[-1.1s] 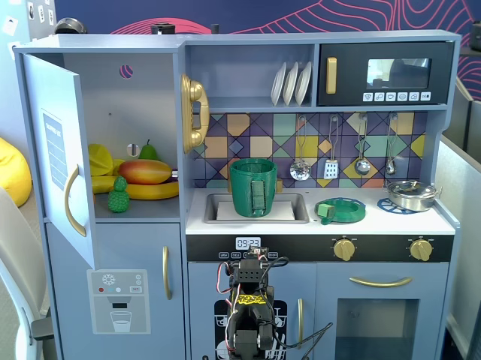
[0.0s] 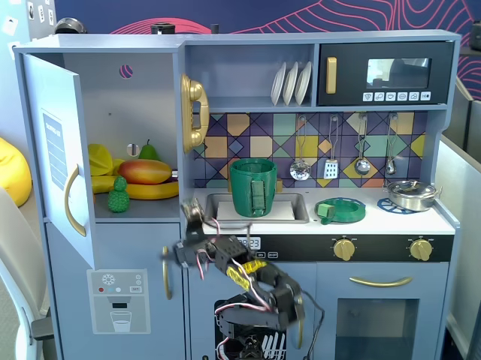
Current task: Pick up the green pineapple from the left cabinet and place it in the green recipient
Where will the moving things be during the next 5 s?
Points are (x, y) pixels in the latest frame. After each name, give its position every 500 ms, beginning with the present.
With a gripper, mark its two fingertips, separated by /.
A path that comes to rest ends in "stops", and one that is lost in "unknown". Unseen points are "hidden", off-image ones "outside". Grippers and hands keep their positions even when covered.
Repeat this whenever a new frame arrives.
green toy pineapple: (119, 196) (119, 196) (119, 196) (119, 196) (119, 196) (123, 194) (142, 187) (189, 171) (236, 155) hidden hidden
gripper: (172, 243)/(174, 253) (147, 195)/(152, 220) (137, 185)/(141, 211) (130, 179)/(132, 205) (127, 184)/(129, 211) (124, 182)/(124, 190) (143, 174)/(145, 181) (226, 146)/(228, 153) (252, 132)/(254, 139) (259, 139)/(260, 157) (256, 147)/(257, 173)

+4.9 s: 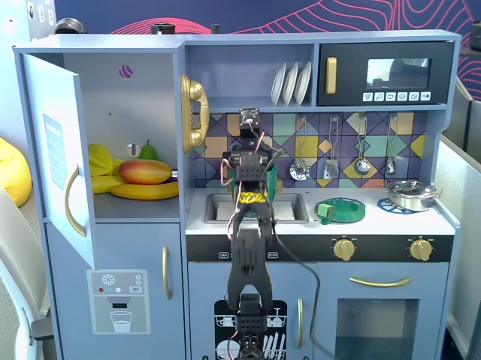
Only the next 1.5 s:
gripper: (257, 141)/(259, 166) (255, 224)/(256, 250) (254, 314)/(252, 330) (254, 322)/(252, 333)

